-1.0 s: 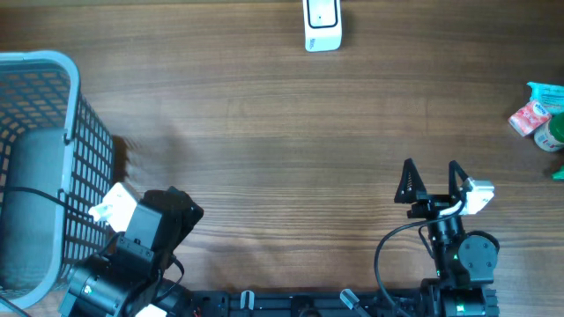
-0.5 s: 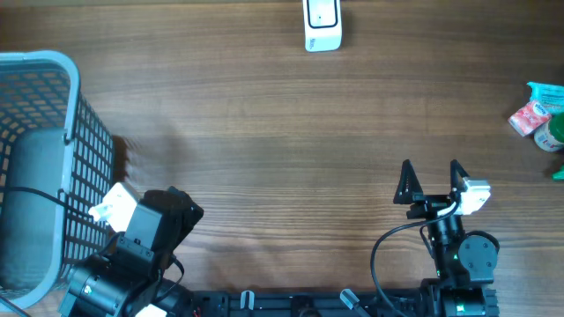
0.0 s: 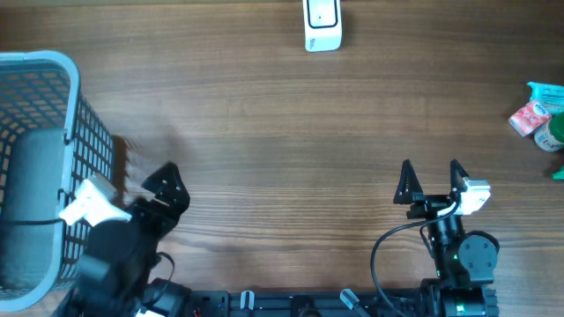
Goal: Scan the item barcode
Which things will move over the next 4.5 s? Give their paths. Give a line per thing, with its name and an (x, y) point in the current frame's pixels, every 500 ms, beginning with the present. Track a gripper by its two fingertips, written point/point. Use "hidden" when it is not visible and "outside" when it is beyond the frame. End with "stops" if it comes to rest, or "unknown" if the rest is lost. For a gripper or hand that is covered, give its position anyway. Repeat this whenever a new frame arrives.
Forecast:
robot's left gripper: (144, 197)/(173, 167) (166, 162)/(210, 169) (170, 166)/(213, 171) stops

